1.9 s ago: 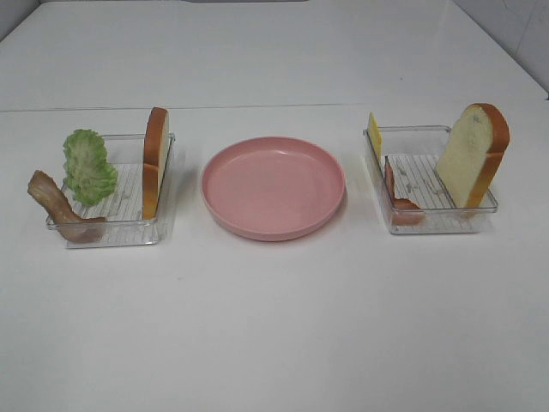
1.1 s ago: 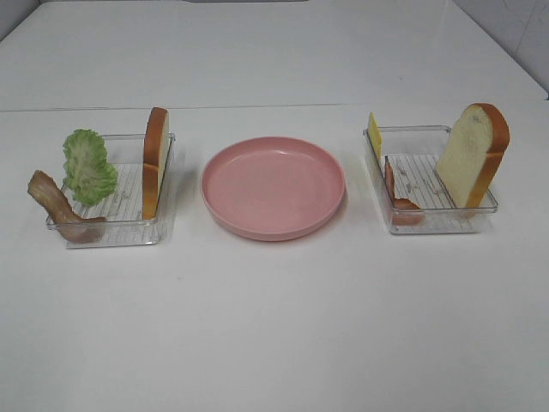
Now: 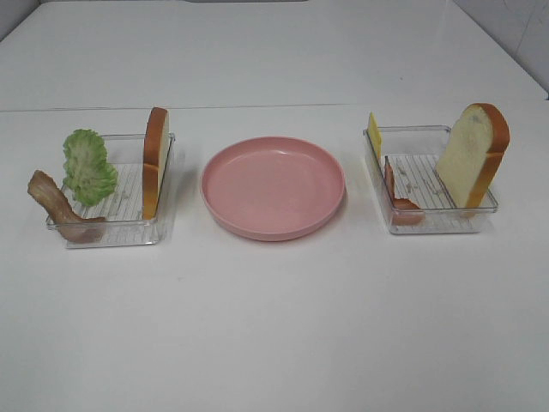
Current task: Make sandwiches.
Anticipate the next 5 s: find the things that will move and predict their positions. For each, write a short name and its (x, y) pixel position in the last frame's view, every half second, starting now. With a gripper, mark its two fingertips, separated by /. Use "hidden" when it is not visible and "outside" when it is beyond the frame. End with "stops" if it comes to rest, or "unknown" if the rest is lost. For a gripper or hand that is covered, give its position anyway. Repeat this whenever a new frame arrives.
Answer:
white bread slice: (155, 162) (155, 162) (155, 162) (155, 162) (155, 162) (155, 162) (155, 162) (154, 162) (147, 157) (145, 118) (208, 86)
left gripper: outside outside outside outside (15, 98)/(84, 92) (97, 91)/(163, 94) (127, 119)/(185, 126) (133, 139)/(172, 146) (134, 139)/(157, 143) (132, 94)/(150, 97) (188, 71)/(202, 66)

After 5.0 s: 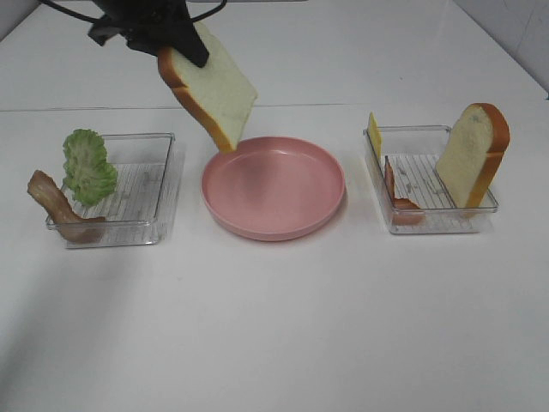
white bread slice: (208, 86) (248, 129) (278, 160) (287, 168) (280, 170) (275, 178) (272, 185) stops
left gripper: (188, 71)/(202, 66) (228, 118)/(241, 110) (258, 151)/(271, 140) (262, 156)/(286, 144) (244, 151)/(291, 135) (223, 143)/(275, 141) (194, 116)/(245, 118) (106, 58)/(155, 58) (29, 57)/(77, 55) (36, 115)/(82, 113) (49, 150)/(92, 149)

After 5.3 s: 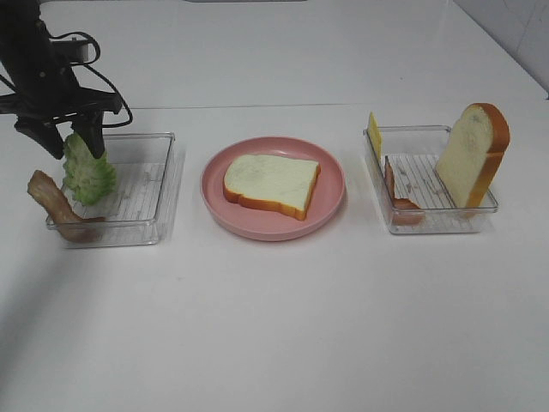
green lettuce leaf: (89, 167) (90, 167) (89, 167) (89, 166) (88, 165) (137, 72) (245, 65) (256, 101) (267, 137) (270, 164) (262, 171)
left gripper: (59, 158)/(99, 158) (70, 158)/(91, 157) (60, 159)/(90, 158) (63, 158)/(84, 160) (72, 158)/(77, 161) (124, 69)/(130, 69) (234, 65)/(239, 64) (242, 101)/(247, 100) (250, 137)/(255, 136) (246, 162)/(263, 162) (216, 156)/(261, 160)

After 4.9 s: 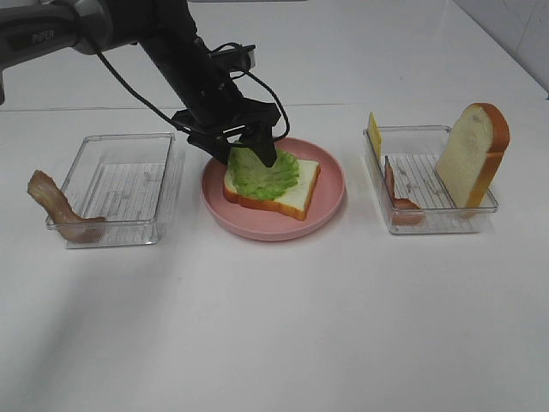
brown bacon strip: (63, 210) (63, 210) (63, 210) (63, 210) (63, 210) (63, 210) (63, 210) (64, 210) (65, 210) (97, 182) (160, 149)
left gripper: (227, 164)/(270, 167) (185, 134)/(236, 142) (140, 66)/(194, 82) (41, 54)/(102, 60) (1, 143)/(62, 154) (6, 180)/(71, 185) (29, 195)/(81, 197) (41, 204)/(77, 206) (57, 204)/(64, 205) (89, 173)/(94, 173) (151, 137)/(157, 135)

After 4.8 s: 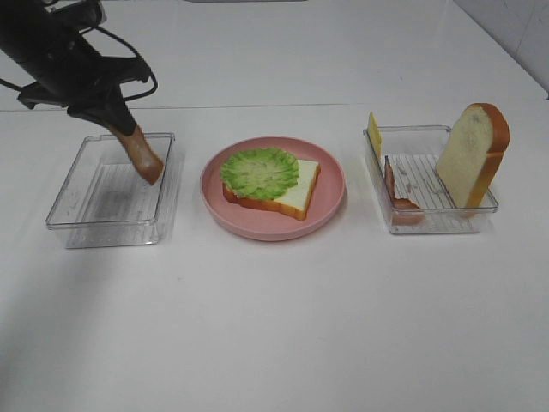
brown bacon strip: (136, 147) (196, 151) (256, 155) (276, 160) (268, 167) (264, 173) stops
left gripper: (126, 135)/(132, 134) (189, 139)/(195, 137) (253, 144)/(257, 141) (269, 150)/(274, 147) (244, 149)/(270, 139) (173, 107)/(219, 106) outside outside outside outside outside

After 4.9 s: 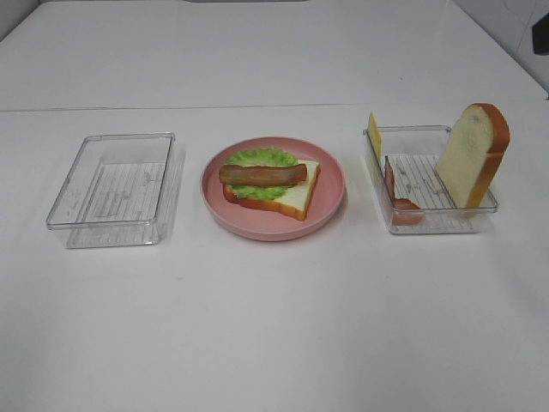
reddish bacon strip: (399, 196) (399, 196) (399, 196) (399, 196) (399, 196) (399, 196) (398, 194) (390, 175) (318, 114) (265, 106) (252, 129)
right gripper: (536, 53)/(547, 65) (469, 49)/(527, 60) (384, 110)/(443, 115) (368, 151)/(418, 155) (367, 173)/(403, 176) (374, 178)/(401, 179) (381, 185)/(397, 185) (381, 156)/(387, 157) (323, 91)/(328, 96) (258, 82)/(263, 87) (259, 113)/(263, 118)

